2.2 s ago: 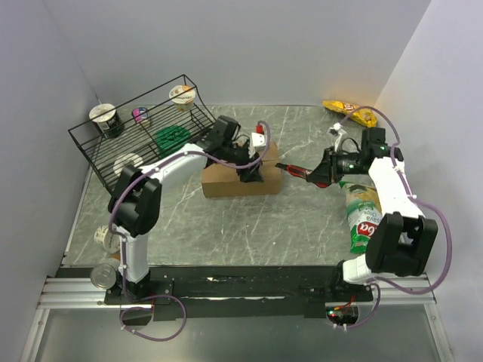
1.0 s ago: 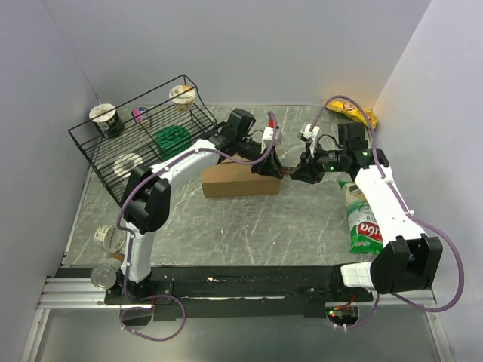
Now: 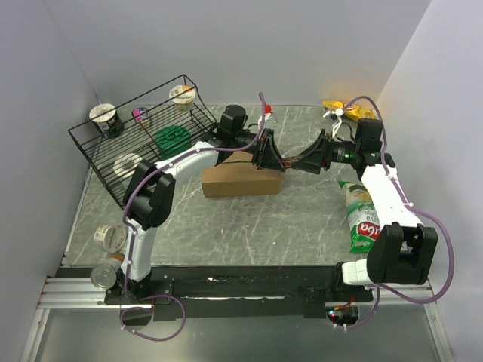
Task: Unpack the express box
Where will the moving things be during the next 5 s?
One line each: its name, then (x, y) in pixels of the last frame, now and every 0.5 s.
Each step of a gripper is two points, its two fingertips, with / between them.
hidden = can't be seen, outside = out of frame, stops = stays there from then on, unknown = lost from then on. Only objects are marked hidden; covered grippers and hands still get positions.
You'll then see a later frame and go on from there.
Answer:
red and black utility knife: (295, 162) (295, 162) (293, 157) (308, 159) (308, 157) (304, 155) (302, 157) (303, 157) (304, 158) (304, 160) (304, 162)
left gripper: (284, 170)/(285, 163) (284, 170)/(285, 163) (284, 167)/(284, 159) (262, 182)/(261, 166) (258, 183)/(257, 167) (260, 181)/(259, 165) (261, 180)/(260, 164) (261, 180)/(260, 163) (262, 178)/(261, 162) (264, 176)/(261, 161) (265, 173)/(262, 159)
right gripper: (291, 167)/(293, 158) (290, 167)/(291, 161) (291, 160)/(292, 155) (314, 160)/(316, 156) (313, 159)/(315, 154) (310, 157)/(311, 152) (307, 159)/(309, 154) (308, 159)/(309, 154) (309, 159)/(311, 155) (308, 162)/(310, 158) (307, 165)/(310, 161)

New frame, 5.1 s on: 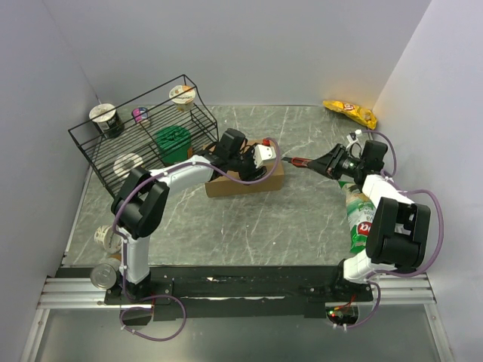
brown cardboard box: (244, 167) (244, 167) (244, 167) (249, 167) (277, 163) (285, 162) (277, 163) (268, 168) (261, 171) (256, 173) (254, 172)
red and black utility knife: (304, 163) (309, 176) (305, 183) (303, 188) (320, 179) (327, 168) (316, 155) (307, 159) (308, 177) (309, 190) (307, 180)
left gripper: (266, 173)/(262, 158) (266, 173)/(262, 158) (224, 155)/(224, 142) (196, 173)/(197, 160) (235, 172)/(238, 159) (252, 158)/(256, 147) (251, 167)/(252, 157) (248, 173)/(248, 163) (246, 160)/(250, 152) (243, 151)/(250, 144) (228, 161)/(236, 154)
right gripper: (307, 166)/(309, 161) (310, 180)/(312, 175) (306, 186)/(309, 181) (304, 191)/(306, 185) (318, 181)/(321, 176) (327, 170)/(330, 165) (318, 157)/(321, 152) (308, 162)/(311, 156) (308, 183)/(312, 176) (308, 197)/(312, 189) (306, 187)/(311, 179)

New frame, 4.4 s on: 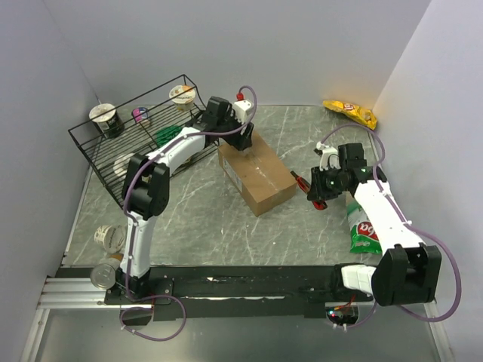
brown cardboard box: (257, 173) (254, 172) (252, 171) (252, 171) (253, 170) (253, 169) (254, 168) (253, 170) (245, 177) stops
red and black utility knife: (309, 191) (307, 181) (306, 171) (305, 176) (305, 189) (305, 192) (305, 192) (303, 184) (293, 164) (299, 151) (310, 160)
left gripper: (244, 150)/(252, 143) (230, 160)/(237, 153) (215, 170)/(223, 163) (212, 171)/(219, 164) (215, 167)/(222, 161) (218, 163)/(225, 157) (221, 160)/(228, 154) (219, 164)/(228, 160) (206, 191)/(217, 188) (211, 174)/(224, 172) (215, 175)/(229, 173)
right gripper: (308, 198)/(312, 190) (306, 188)/(311, 180) (304, 178)/(309, 171) (303, 183)/(309, 176) (303, 196)/(309, 189) (302, 199)/(308, 191) (302, 198)/(308, 190) (301, 190)/(307, 182) (290, 169)/(297, 163) (297, 158)/(303, 151) (308, 167)/(313, 160)

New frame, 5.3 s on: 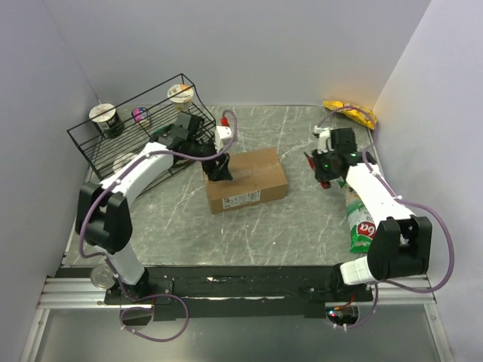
brown cardboard box: (245, 180) (229, 184) (222, 186) stops
red and black utility knife: (317, 170) (287, 179) (277, 180) (272, 164) (273, 157) (271, 153) (269, 138) (270, 131) (273, 138) (275, 157) (273, 158)
left gripper: (217, 180)/(232, 179) (213, 163)/(226, 157) (219, 159)/(231, 149) (251, 162)/(252, 140) (260, 160)/(262, 149) (259, 154)/(260, 147) (255, 143)/(253, 135) (259, 136)/(257, 127) (258, 146)/(255, 126) (256, 161)/(256, 135) (258, 163)/(258, 145)
right gripper: (315, 178)/(321, 171) (285, 187)/(291, 180) (278, 188)/(284, 181) (280, 173)/(283, 165) (277, 164)/(280, 156) (278, 156)/(282, 148) (295, 132)/(304, 121) (287, 145)/(290, 138) (287, 147)/(289, 140) (285, 161)/(287, 154) (282, 163)/(284, 155)

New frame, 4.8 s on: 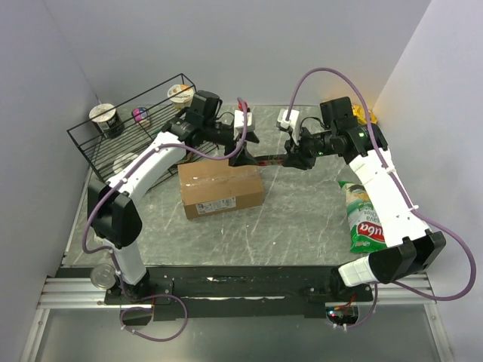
red and black utility knife: (273, 160) (272, 155) (267, 142) (269, 137) (269, 137) (269, 137) (273, 141) (297, 150) (296, 156) (291, 158) (284, 158)
left gripper: (258, 164)/(259, 142) (257, 161)/(257, 153) (254, 152)/(256, 145) (257, 149)/(258, 142) (258, 149)/(259, 142) (259, 149)/(260, 143) (255, 156)/(256, 148) (238, 190)/(237, 171) (244, 197)/(240, 161) stops
right gripper: (282, 164)/(285, 157) (280, 160)/(282, 152) (283, 151)/(293, 135) (276, 146)/(285, 133) (270, 144)/(276, 133) (264, 142)/(268, 134) (269, 142)/(272, 136) (296, 151)/(296, 146) (299, 157)/(300, 152) (295, 158)/(296, 152) (288, 158)/(289, 154)

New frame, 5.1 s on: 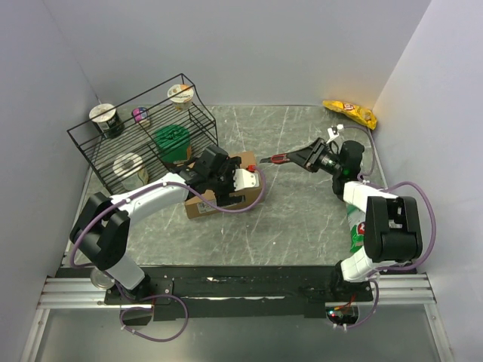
left gripper: (244, 199)/(241, 160) (245, 199)/(241, 160) (246, 198)/(241, 159) (248, 195)/(242, 158) (251, 191)/(243, 155) stops

